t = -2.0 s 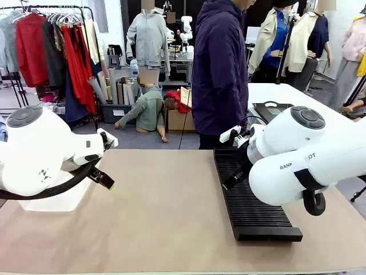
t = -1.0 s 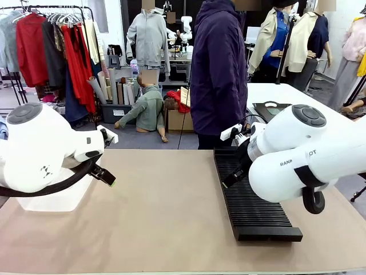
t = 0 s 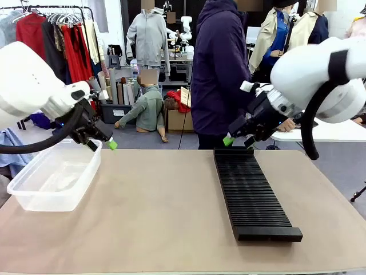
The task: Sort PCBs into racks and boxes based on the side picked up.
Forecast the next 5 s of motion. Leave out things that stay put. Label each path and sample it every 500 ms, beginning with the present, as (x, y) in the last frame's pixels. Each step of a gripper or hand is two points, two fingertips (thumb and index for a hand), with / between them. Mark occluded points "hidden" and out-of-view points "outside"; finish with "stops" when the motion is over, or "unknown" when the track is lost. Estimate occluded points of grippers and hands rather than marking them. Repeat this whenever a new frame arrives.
black tray with handles: (280, 114) (271, 109) (252, 110) (212, 115) (176, 122) (162, 128) (162, 130) (168, 131) (170, 133) (167, 136) (165, 136)
green circuit board: hidden (265, 112) (244, 114) (196, 118) (160, 124) (147, 129) (148, 130) (158, 124) (164, 120) (171, 125) (170, 126)
green circuit board: hidden (269, 106) (256, 109) (221, 115) (191, 123) (179, 128) (180, 130) (185, 131) (187, 133) (183, 134) (181, 134)
hand on the left: (292, 124)/(290, 129) (269, 118)/(266, 123) (230, 115)/(225, 119) (173, 116)/(169, 120) (137, 119)/(132, 124) (135, 122)/(122, 128) (158, 125)/(135, 129) (158, 123)/(150, 122) (164, 117)/(158, 121) (170, 119)/(173, 116) (170, 119)/(173, 117)
hand on the right: outside (261, 96)/(267, 95) (259, 100)/(265, 101) (237, 108)/(242, 113) (212, 116)/(215, 123) (200, 122)/(203, 129) (201, 123)/(204, 130) (206, 125)/(209, 132) (207, 126)/(210, 133) (202, 125)/(206, 131) (200, 125)/(204, 131)
robot's left gripper: (115, 148)/(98, 149) (100, 123)/(89, 135) (79, 109)/(73, 127) (57, 109)/(58, 129) stops
robot's right gripper: (245, 146)/(226, 142) (257, 133)/(244, 119) (285, 126)/(280, 108) (296, 125)/(298, 105) (293, 129)/(298, 109) stops

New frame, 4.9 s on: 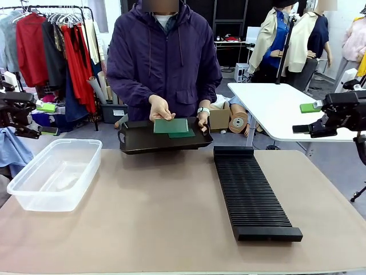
green circuit board: (171, 125) (168, 128) (169, 128) (170, 131) (174, 132) (175, 133) (176, 133) (178, 134) (181, 134) (183, 135) (184, 135)
green circuit board: (181, 133) (180, 136) (182, 135) (184, 137) (188, 138) (187, 139) (187, 139) (186, 139) stops
hand on the left: (170, 119)/(173, 116) (168, 121)/(172, 118) (169, 120)/(172, 118) (170, 123)/(174, 120) (174, 124)/(178, 121) (175, 125)/(179, 123) (176, 125)/(180, 123) (178, 126)/(182, 123) (180, 126)/(183, 124) stops
hand on the right: (200, 124)/(204, 131) (199, 128)/(204, 133) (201, 127)/(205, 133) (204, 129)/(208, 136) (209, 131)/(212, 137) stops
robot's right gripper: (293, 130)/(301, 109) (293, 130)/(301, 109) (287, 135)/(294, 115) (272, 135)/(277, 117) (260, 141)/(264, 123) (246, 141)/(252, 124) (231, 144)/(237, 127) (218, 142)/(222, 126) (206, 141)/(209, 125) (197, 138)/(199, 123) (191, 137)/(192, 123)

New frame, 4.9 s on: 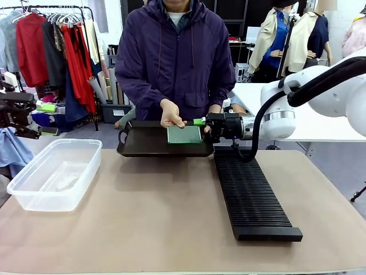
black tray with handles: (166, 139) (166, 139) (167, 138) (167, 138) (167, 138) (166, 137) (162, 138) (158, 138) (157, 139) (157, 137) (160, 136)
green circuit board: (184, 135) (182, 135) (181, 133) (181, 133) (181, 133) (181, 133) (181, 133) (181, 133) (181, 133) (187, 133) (207, 131)
green circuit board: (184, 139) (184, 140) (185, 139) (185, 139) (185, 138) (184, 138) hidden hidden (175, 140) (176, 137) (178, 136)
hand on the left: (183, 126)/(186, 124) (181, 127)/(184, 124) (180, 125)/(183, 123) (180, 125)/(183, 122) (180, 125)/(183, 122) (172, 124)/(175, 124) (144, 128)/(142, 130) (118, 136)/(112, 136) (117, 135)/(111, 136) (118, 133)/(111, 134) (120, 131)/(114, 132)
hand on the right: (206, 131)/(210, 139) (206, 131)/(210, 139) (206, 131)/(210, 138) (206, 131)/(210, 138) (206, 130)/(210, 138) (205, 130)/(209, 137) (202, 129)/(206, 137) (198, 129)/(202, 137) (197, 131)/(201, 138) (198, 128)/(201, 135) (200, 127)/(203, 135)
robot's right gripper: (192, 137)/(194, 122) (187, 135)/(188, 126) (185, 132)/(185, 130) (184, 132)/(184, 131) (185, 132)/(185, 131) (185, 132)/(185, 131) (185, 132)/(185, 131) (185, 132)/(185, 131) (185, 132)/(185, 131) (188, 132)/(188, 132) (212, 128)/(212, 128)

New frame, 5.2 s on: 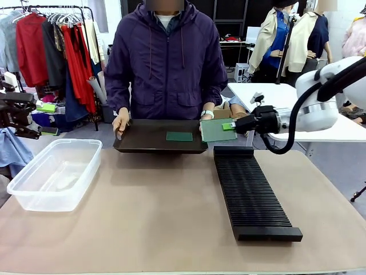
green circuit board: (218, 130) (236, 139) (243, 145) (245, 148) (245, 151) (245, 154) (245, 157) (245, 159) stops
robot's right gripper: (222, 128)/(222, 128) (241, 137)/(242, 137) (248, 144)/(248, 144) (248, 145)/(249, 146) (251, 148)/(252, 149) (250, 151)/(251, 152) (249, 156)/(250, 156) (249, 158)/(249, 158) (247, 159)/(248, 159) stops

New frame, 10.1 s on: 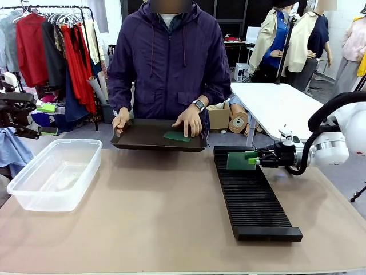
green circuit board: (177, 136) (178, 136) (180, 133) (182, 132) (181, 131) (181, 131) (180, 131) (177, 128) (174, 124) (172, 121) (169, 120)
hand on the right: (173, 126)/(186, 137) (170, 131)/(186, 139) (177, 130)/(186, 135) (184, 129)/(190, 135) (183, 128)/(189, 133) (182, 127)/(187, 132) (180, 126)/(184, 129) (176, 122)/(178, 125) (172, 117)/(173, 121) (169, 113)/(172, 117) (165, 113)/(169, 116)
robot's right gripper: (245, 155)/(248, 161) (246, 154)/(250, 162) (246, 154)/(250, 162) (246, 154)/(251, 162) (246, 154)/(251, 162) (245, 151)/(250, 159) (241, 134)/(245, 141) (239, 127)/(245, 126) (242, 127)/(251, 114) (244, 124)/(252, 105) (243, 129)/(248, 108)

